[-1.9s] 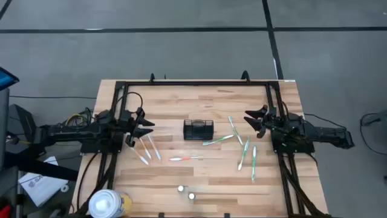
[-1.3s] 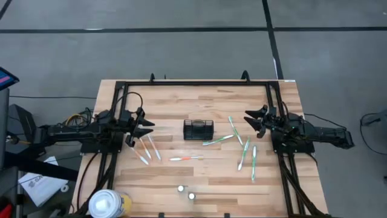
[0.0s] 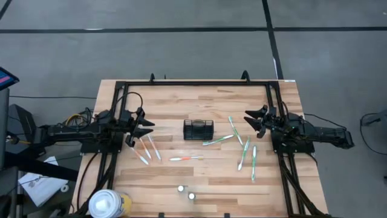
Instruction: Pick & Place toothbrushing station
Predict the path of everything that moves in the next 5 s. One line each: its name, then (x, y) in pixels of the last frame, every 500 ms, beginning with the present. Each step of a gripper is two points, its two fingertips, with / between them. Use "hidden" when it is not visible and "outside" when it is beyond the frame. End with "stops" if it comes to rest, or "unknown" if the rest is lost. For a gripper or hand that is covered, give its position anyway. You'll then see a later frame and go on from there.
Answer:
robot's left gripper: (155, 125)/(154, 130) (155, 125)/(154, 130) (154, 119)/(153, 124) (156, 113)/(155, 116) (156, 111)/(155, 114) (155, 109)/(155, 112) (155, 109)/(156, 112) (147, 96)/(146, 100) (155, 100)/(154, 103) (145, 94)/(142, 98) (156, 89)/(157, 93)
robot's right gripper: (244, 117)/(245, 112) (244, 117)/(245, 112) (244, 117)/(245, 112) (244, 117)/(245, 112) (246, 114)/(247, 108) (255, 99)/(257, 96) (256, 96)/(257, 96) (257, 95)/(255, 96) (247, 103)/(246, 105) (253, 90)/(250, 89) (229, 70)/(233, 67)

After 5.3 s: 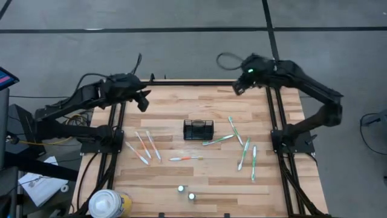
green and white toothbrush: (236, 131) (236, 131) (236, 131) (236, 131) (236, 131) (236, 131) (236, 131) (236, 131) (235, 131) (242, 127) (247, 125)
robot's left gripper: (146, 87)/(150, 91) (147, 97)/(151, 102) (147, 104)/(152, 108) (148, 104)/(152, 108) (147, 106)/(152, 109) (145, 112)/(150, 116) stops
robot's right gripper: (240, 82)/(245, 78) (235, 107)/(240, 104) (237, 117)/(242, 115) (229, 122)/(234, 120) (227, 122)/(232, 120) (227, 120)/(232, 119) (229, 121)/(234, 120) (227, 120)/(232, 119) (226, 120)/(228, 120) (225, 114)/(225, 114) (226, 112)/(229, 111)

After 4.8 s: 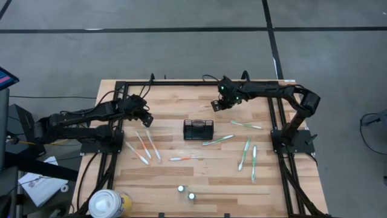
green and white toothbrush: (247, 125) (247, 125) (247, 125) (247, 125) (247, 125) (231, 106) (215, 86) (199, 67) (208, 87) (211, 102) (211, 110)
robot's left gripper: (147, 111)/(151, 114) (147, 110)/(152, 113) (147, 110)/(152, 113) (147, 110)/(152, 113) (147, 109)/(151, 112) (147, 114)/(151, 117) (158, 102)/(162, 104) (154, 70)/(158, 73) (152, 67)/(155, 72) (156, 69)/(159, 74) (164, 68)/(168, 73)
robot's right gripper: (219, 108)/(219, 107) (234, 120)/(238, 114) (235, 125)/(237, 119) (234, 126)/(237, 121) (232, 125)/(234, 121) (231, 122)/(231, 121) (214, 105)/(214, 104) (195, 52)/(195, 52) (210, 73)/(210, 73) (216, 90)/(216, 90) (211, 97)/(211, 97)

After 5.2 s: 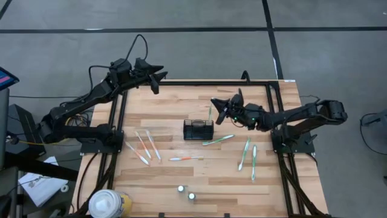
green and white toothbrush: (210, 113) (209, 116) (208, 119) stops
robot's left gripper: (164, 68)/(168, 73) (164, 66)/(168, 71) (165, 66)/(168, 71) (166, 68)/(169, 73) (166, 69)/(169, 74) (166, 69)/(169, 75) (166, 70)/(170, 76) (170, 73)/(173, 79) (172, 75)/(175, 80) stops
robot's right gripper: (211, 100)/(211, 100) (208, 104)/(208, 104) (207, 110)/(207, 110) (205, 111)/(205, 111) (201, 113)/(201, 113) (199, 115)/(199, 115) (200, 113)/(200, 113) (199, 113)/(199, 113) (199, 111)/(199, 111) (199, 111)/(199, 109) (200, 109)/(201, 104)

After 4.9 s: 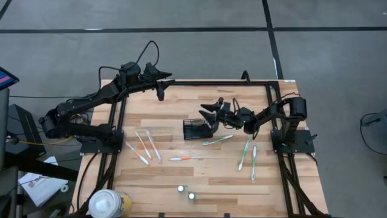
robot's left gripper: (173, 75)/(175, 81) (175, 79)/(177, 84) (180, 77)/(181, 84) (178, 86)/(178, 93) (175, 84)/(178, 92) (183, 115)/(185, 124) (188, 129)/(191, 136) (179, 128)/(184, 135) (159, 116)/(166, 120) (149, 112)/(155, 115) (150, 114)/(156, 117)
robot's right gripper: (199, 110)/(200, 105) (206, 104)/(207, 97) (217, 85)/(218, 79) (217, 104)/(219, 98) (231, 126)/(232, 120) (229, 143)/(230, 137) (235, 150)/(236, 144) (230, 152)/(232, 146) (227, 141)/(229, 137) (220, 145)/(222, 141) (214, 142)/(215, 142)

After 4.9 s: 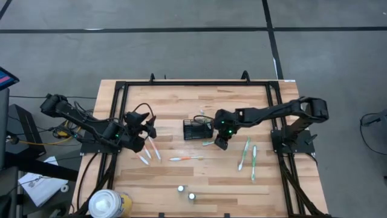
green and white toothbrush: (218, 140) (218, 140) (218, 140) (218, 140) (218, 140) (218, 144) (218, 153) (224, 187) (226, 193) stops
robot's left gripper: (150, 113)/(156, 117) (151, 114)/(157, 117) (154, 114)/(159, 118) (155, 115)/(160, 118) (157, 117)/(158, 117) (155, 120)/(155, 120) (157, 124)/(157, 124) (161, 124)/(162, 125) (165, 128)/(168, 132) (167, 132)/(169, 136) (168, 134)/(169, 139)
robot's right gripper: (215, 143)/(215, 142) (228, 139)/(228, 139) (236, 136)/(237, 136) (224, 136)/(224, 136) (221, 137)/(221, 137) (225, 135)/(225, 135) (218, 158)/(218, 158) (218, 156)/(218, 156) (225, 174)/(228, 173) (219, 178)/(223, 176) (215, 180)/(221, 178)

